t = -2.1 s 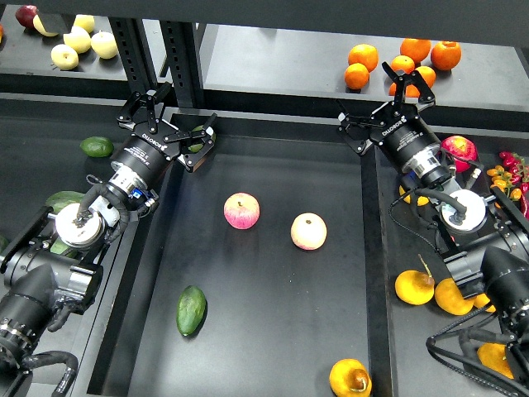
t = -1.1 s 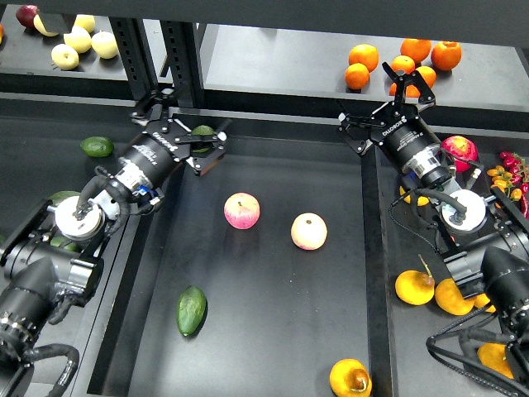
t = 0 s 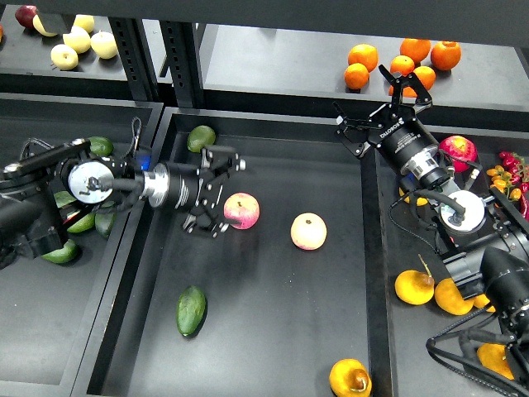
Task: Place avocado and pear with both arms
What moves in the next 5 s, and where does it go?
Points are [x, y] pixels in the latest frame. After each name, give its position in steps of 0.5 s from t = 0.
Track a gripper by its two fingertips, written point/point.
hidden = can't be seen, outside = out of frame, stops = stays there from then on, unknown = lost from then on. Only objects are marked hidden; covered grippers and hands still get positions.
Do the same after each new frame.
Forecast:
long green avocado: [191, 310] [191, 310] [191, 310] [191, 310] [191, 310] [191, 310] [191, 310] [192, 307] [180, 282] [133, 235] [59, 216]
robot's left gripper: [249, 170]/[236, 216] [223, 238]/[190, 267] [203, 257]/[165, 275] [199, 275]/[160, 291] [198, 284]/[159, 300] [198, 292]/[159, 308] [198, 301]/[163, 315] [191, 304]/[173, 312] [189, 286]/[175, 292] [130, 223]/[119, 230] [53, 207]/[42, 215]
robot's right gripper: [384, 69]/[341, 101] [383, 73]/[340, 105] [383, 75]/[341, 106] [384, 76]/[341, 107] [384, 75]/[341, 107] [384, 76]/[342, 107] [385, 79]/[342, 110] [385, 80]/[343, 111] stops

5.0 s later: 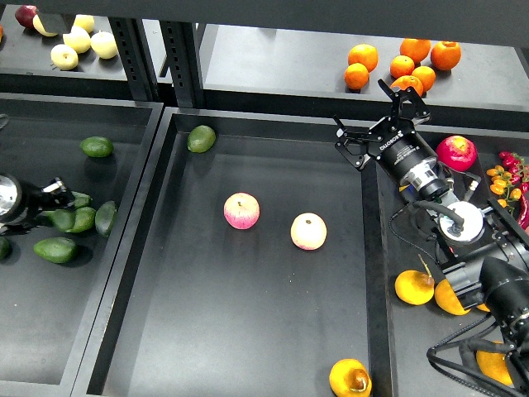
long green avocado: [57, 216] [18, 242] [8, 256] [17, 270] [30, 283] [38, 285] [37, 283] [36, 283] [36, 283] hidden hidden
robot's left gripper: [52, 207]/[40, 215] [16, 230]/[4, 240] outside [9, 262]/outside [22, 274]/[4, 288] [32, 268]/[6, 290] [46, 245]/[19, 272] [112, 158]/[107, 193] [160, 106]/[171, 145] [207, 130]/[227, 165] [178, 116]/[208, 147]

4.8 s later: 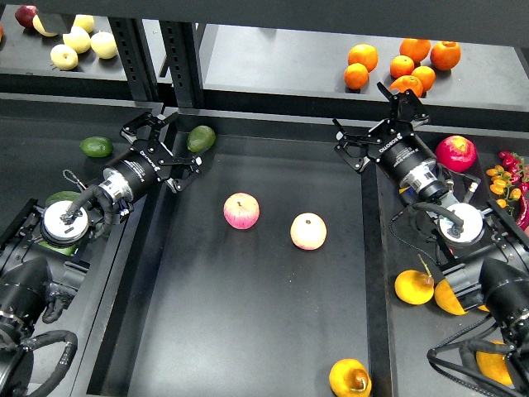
robot's left gripper: [186, 124]/[212, 157] [157, 102]/[197, 130] [125, 95]/[171, 117] [126, 100]/[171, 121] [127, 103]/[172, 124] stops
robot's right gripper: [382, 87]/[341, 118] [377, 95]/[338, 127] [368, 99]/[331, 133] [315, 108]/[294, 155] [350, 154]/[355, 200] [355, 219]/[374, 260] [368, 258]/[391, 298] [357, 303]/[385, 342] [359, 328]/[388, 366] [353, 341]/[383, 378] [346, 343]/[374, 378]

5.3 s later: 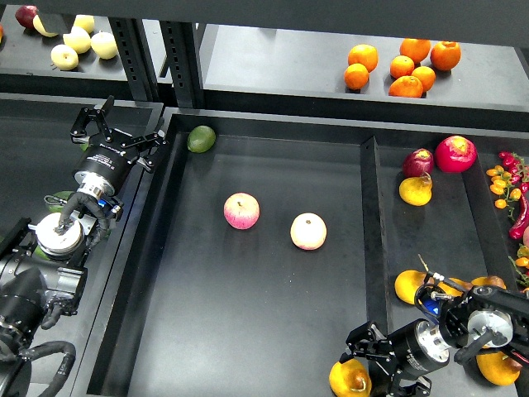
yellow pear: [350, 380] [342, 376] [332, 367] [359, 319] [421, 289] [452, 325] [446, 355] [445, 362] [447, 365] stops
robot's right gripper: [347, 346]/[373, 378] [347, 354]/[363, 374] [339, 353]/[343, 358] [338, 311]/[340, 315] [429, 271]/[431, 275] [477, 312]/[478, 317] [457, 345]/[460, 351] [459, 345]/[467, 366] [465, 312]/[477, 354] [493, 251]/[492, 295] [467, 157]/[443, 197]

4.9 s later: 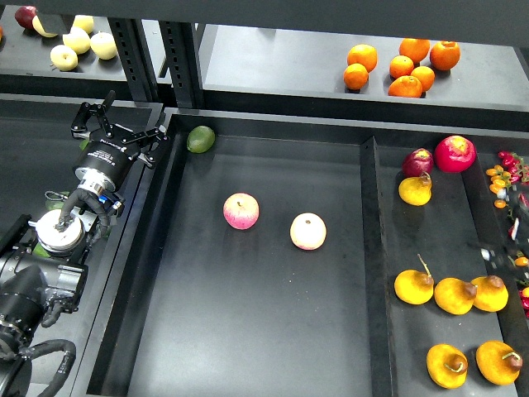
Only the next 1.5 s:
robot's left gripper: [128, 100]/[172, 121] [125, 95]/[171, 116] [124, 95]/[169, 116] [119, 92]/[166, 111]
robot's right gripper: [479, 170]/[459, 211] [408, 127]/[374, 165] [395, 106]/[351, 132] [414, 108]/[370, 132]

